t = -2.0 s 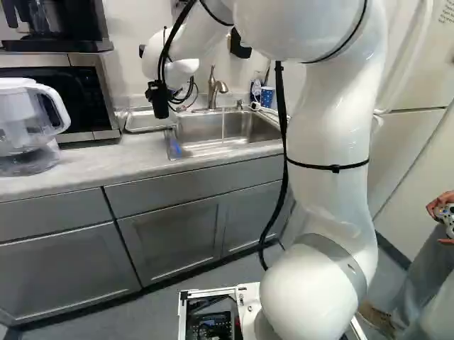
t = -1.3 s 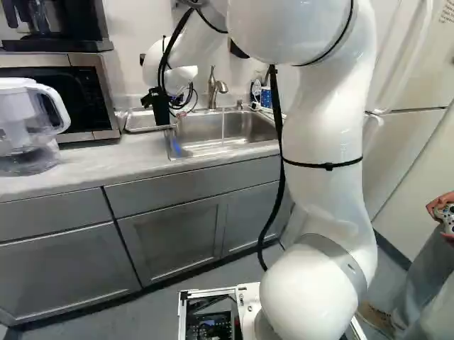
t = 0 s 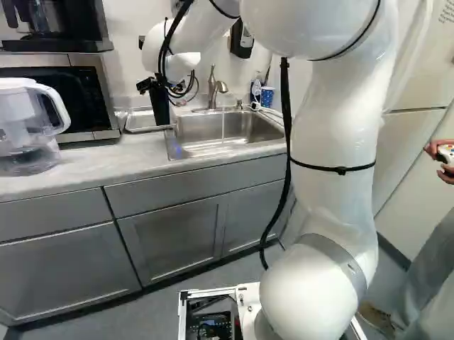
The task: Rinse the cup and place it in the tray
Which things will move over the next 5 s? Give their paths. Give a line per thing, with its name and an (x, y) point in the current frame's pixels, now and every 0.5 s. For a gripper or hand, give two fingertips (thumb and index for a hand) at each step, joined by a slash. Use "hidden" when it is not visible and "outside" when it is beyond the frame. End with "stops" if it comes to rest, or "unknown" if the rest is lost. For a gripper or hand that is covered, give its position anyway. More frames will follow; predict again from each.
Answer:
black gripper with orange tips: (141, 93)/(177, 92) (147, 85)/(183, 84) (159, 81)/(194, 79) (171, 76)/(205, 75) (182, 72)/(215, 71) (188, 66)/(220, 65) (191, 63)/(222, 62) (190, 63)/(220, 62) stops
human hand on the left: (435, 151)/(433, 158) (436, 147)/(434, 153) outside outside (450, 140)/(448, 147) (446, 145)/(443, 152) (445, 147)/(441, 155) stops

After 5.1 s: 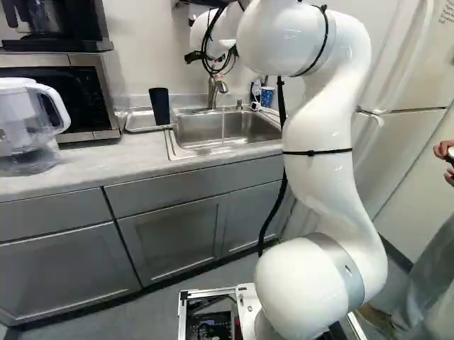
black gripper with orange tips: (189, 63)/(218, 62) (189, 64)/(218, 62) (189, 65)/(218, 64) (188, 65)/(218, 64) (188, 65)/(218, 64) (188, 66)/(218, 65) (187, 67)/(218, 65) (187, 67)/(217, 66) (183, 67)/(215, 66) (179, 70)/(213, 69) (179, 78)/(213, 76)

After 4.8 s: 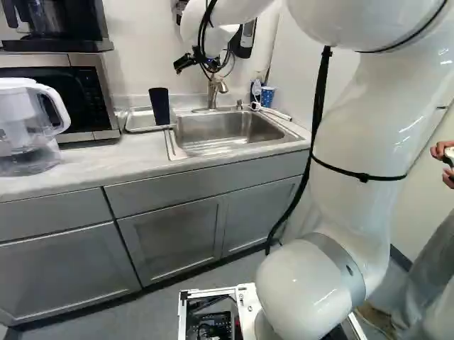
dark blue cup: (160, 106) (160, 106) (160, 106) (160, 106) (160, 106) (160, 106) (160, 106) (161, 105) (167, 103) (175, 100) (183, 98)
black gripper with orange tips: (178, 74)/(212, 72) (179, 84)/(214, 81) (190, 95)/(223, 92) (199, 101)/(231, 99) (208, 107)/(240, 104) stops

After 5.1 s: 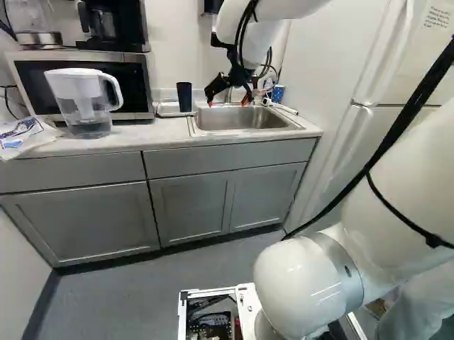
dark blue cup: (184, 97) (186, 95) (188, 94) (190, 93) stops
black gripper with orange tips: (210, 107)/(243, 106) (210, 107)/(243, 106) (210, 107)/(243, 106) (210, 107)/(243, 106) (211, 108)/(243, 106) (211, 109)/(243, 107) (212, 111)/(244, 109) (214, 118)/(248, 115) (218, 125)/(254, 122) (227, 122)/(262, 124) (237, 117)/(271, 123)

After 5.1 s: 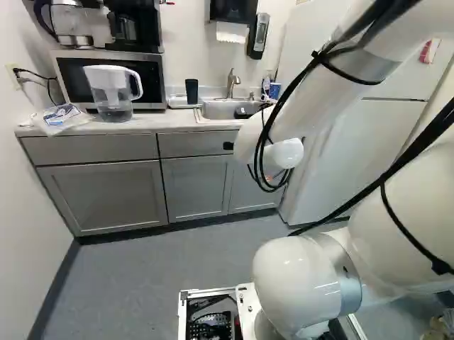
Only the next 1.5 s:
black gripper with orange tips: (239, 115)/(272, 123) (241, 125)/(278, 128) (243, 132)/(282, 133) (244, 135)/(286, 135)

